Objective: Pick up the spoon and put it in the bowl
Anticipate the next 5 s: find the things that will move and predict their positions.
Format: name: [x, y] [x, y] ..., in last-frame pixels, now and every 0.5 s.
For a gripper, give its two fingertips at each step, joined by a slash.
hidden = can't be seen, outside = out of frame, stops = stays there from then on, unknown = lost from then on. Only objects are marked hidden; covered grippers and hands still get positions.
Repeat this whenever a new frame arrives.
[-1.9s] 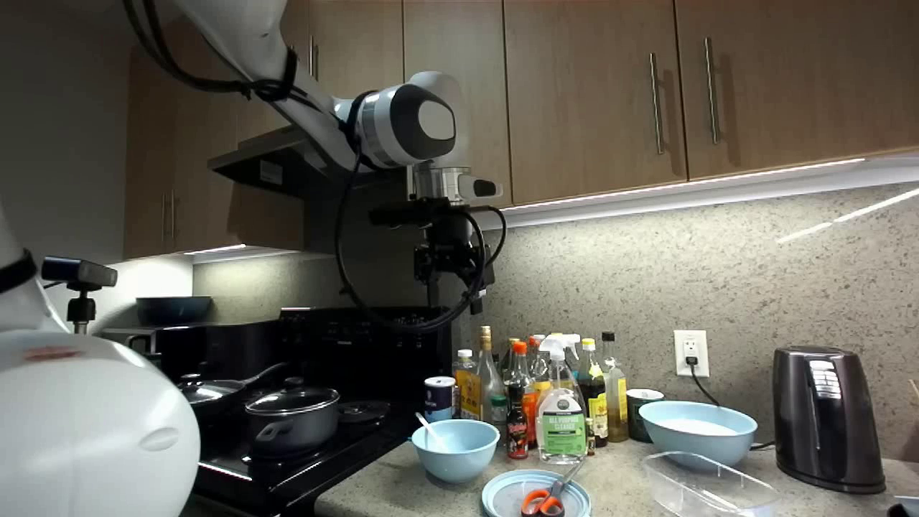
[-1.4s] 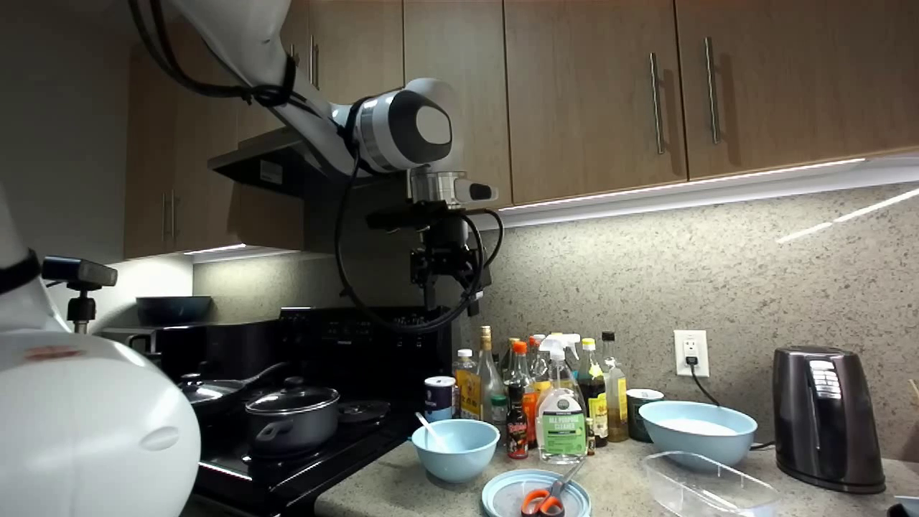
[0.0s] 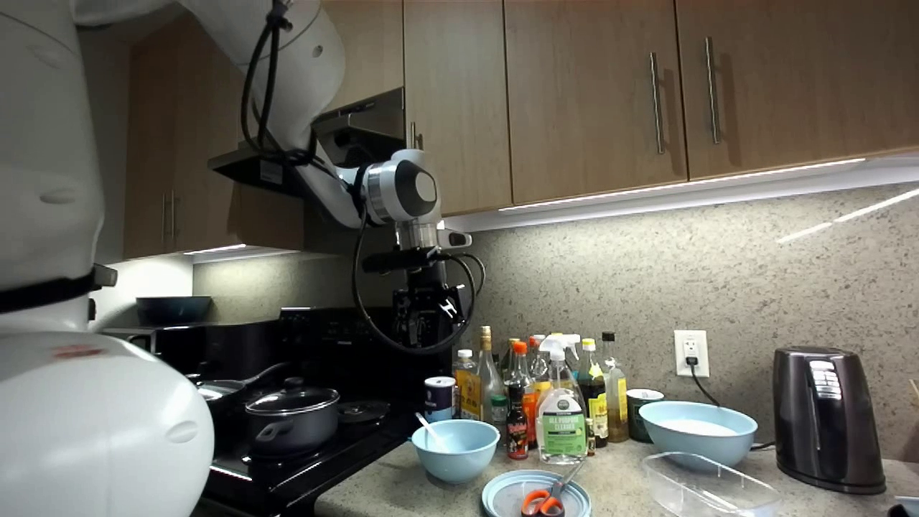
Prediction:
metal spoon: [437, 438] [437, 438] [437, 438] [437, 438] [437, 438] [437, 438] [434, 436] [427, 430] [423, 432] [415, 445] [412, 446]
small light blue bowl: [455, 449] [455, 449] [455, 449] [455, 449] [455, 449] [455, 449] [455, 449] [455, 450] [440, 453] [397, 461] [396, 461]
gripper: [454, 343]/[415, 343] [477, 369]/[440, 372] [477, 375]/[440, 377] [459, 407]/[422, 409] [454, 413]/[417, 416] [454, 419]/[416, 423] [440, 416]/[404, 420] [428, 418]/[409, 420] [426, 413]/[424, 413] [429, 406]/[428, 407] [442, 386]/[440, 387]

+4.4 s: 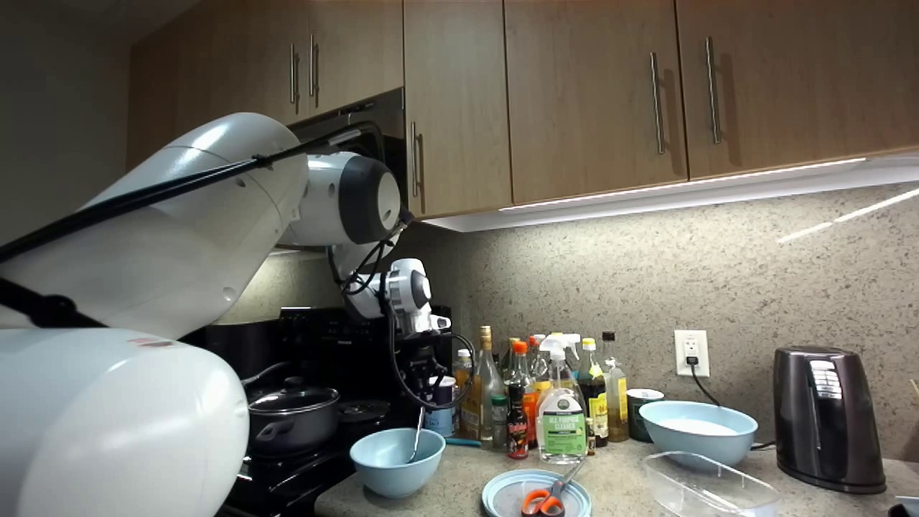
small light blue bowl: [398, 461] [396, 461] [395, 461] [395, 461] [395, 461] [393, 462] [384, 466] stops
gripper: [427, 410]/[425, 410] [442, 387]/[441, 387] [448, 388]/[434, 391] [451, 397]/[422, 399] [451, 397]/[420, 399] [430, 431]/[397, 430] [429, 436]/[397, 434] [427, 435]/[409, 434] [425, 431]/[424, 430] stops

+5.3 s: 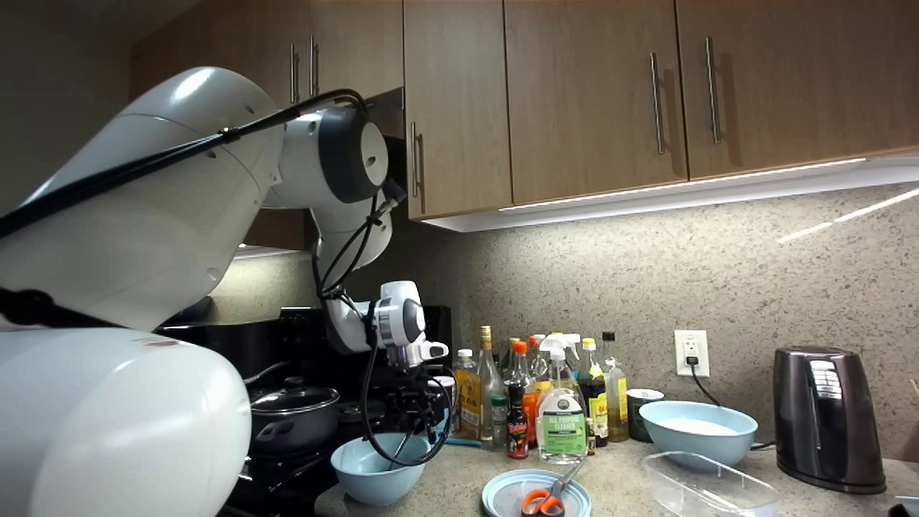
gripper: [431, 441]/[407, 439] [435, 439]/[403, 436] [435, 432]/[403, 431] [435, 413]/[405, 414] [419, 429]/[391, 427] [416, 438]/[388, 434] [419, 432]/[390, 430] [419, 408]/[391, 407] [389, 427]/[364, 422] [393, 428]/[369, 422] [402, 441]/[381, 433]

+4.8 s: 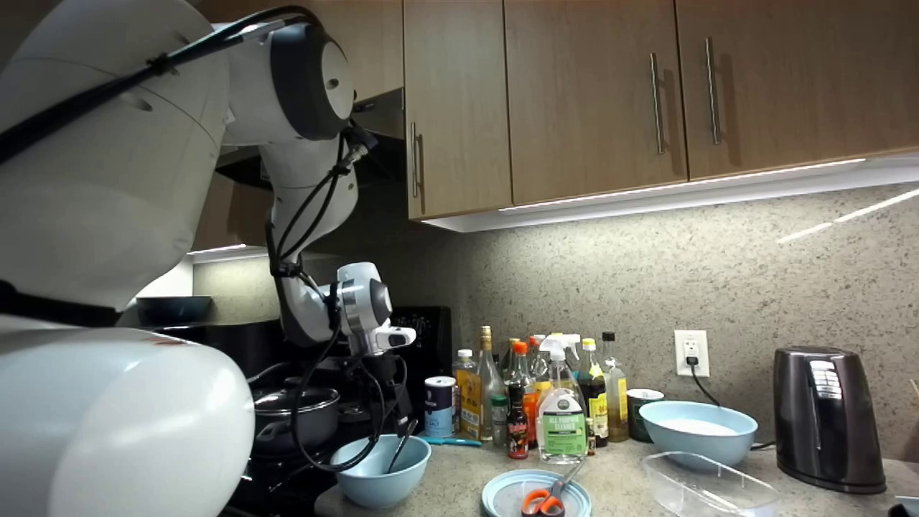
metal spoon: [396, 454] [396, 454] [401, 452] [406, 450] [414, 448] [420, 445] [411, 431] [393, 410] [397, 409] [420, 406] [423, 408]
small light blue bowl: [381, 470] [381, 470] [384, 468] [389, 465] [399, 460] stops
gripper: [402, 433]/[379, 426] [394, 454]/[375, 443] [410, 462]/[388, 447] [425, 460]/[404, 449] [430, 452]/[422, 448] [433, 445]/[430, 444] [423, 429]/[420, 428] [406, 409]/[403, 407] [417, 405]/[414, 404] [439, 397]/[438, 396] [437, 400]/[437, 398]

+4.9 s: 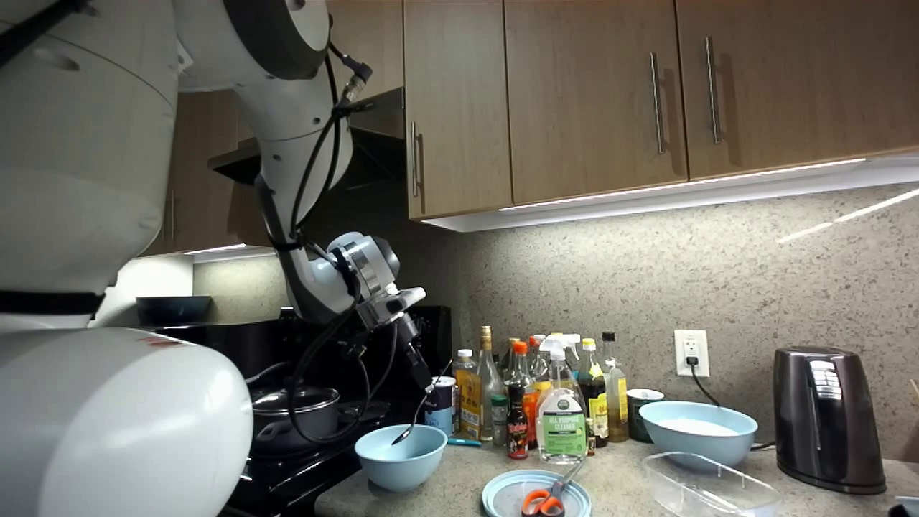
metal spoon: [418, 409] [457, 403] [496, 396] [520, 389] [552, 382] [595, 378] [621, 383] [659, 401] [661, 410] [696, 419] [718, 431]
gripper: [437, 400]/[437, 398] [464, 399]/[463, 398] [531, 380]/[531, 379] [531, 379]/[531, 378] [573, 373]/[573, 371] [607, 377]/[607, 375] [639, 384]/[639, 383] [683, 399]/[684, 397] [684, 404]/[685, 402] [724, 416]/[724, 414] [744, 429]/[745, 427]

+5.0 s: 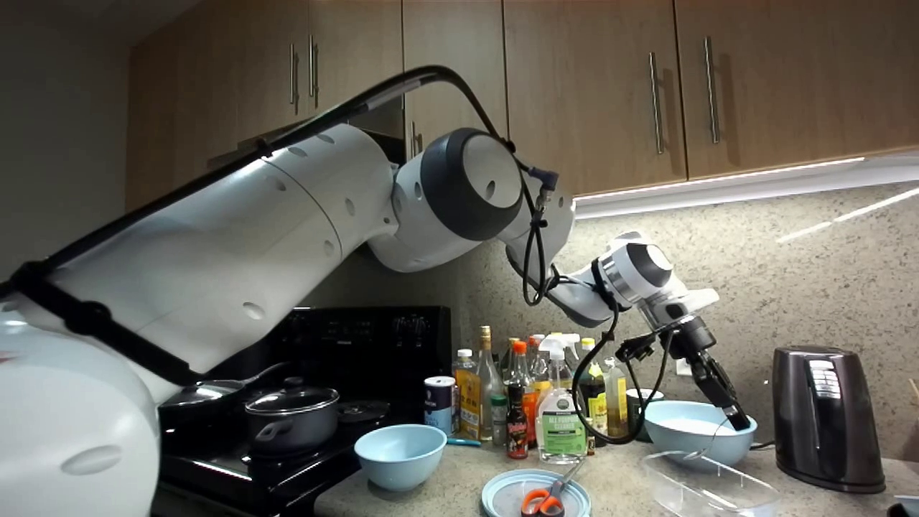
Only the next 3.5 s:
metal spoon: [718, 431] [717, 441] [716, 450] [715, 461] [714, 476] [721, 484] [728, 495] [728, 495]
gripper: [744, 429]/[745, 427] [747, 438]/[748, 436] [750, 449]/[750, 447] [742, 454]/[742, 453] [737, 473]/[738, 471] [740, 476]/[742, 471] [736, 444]/[741, 434] [733, 443]/[738, 432]

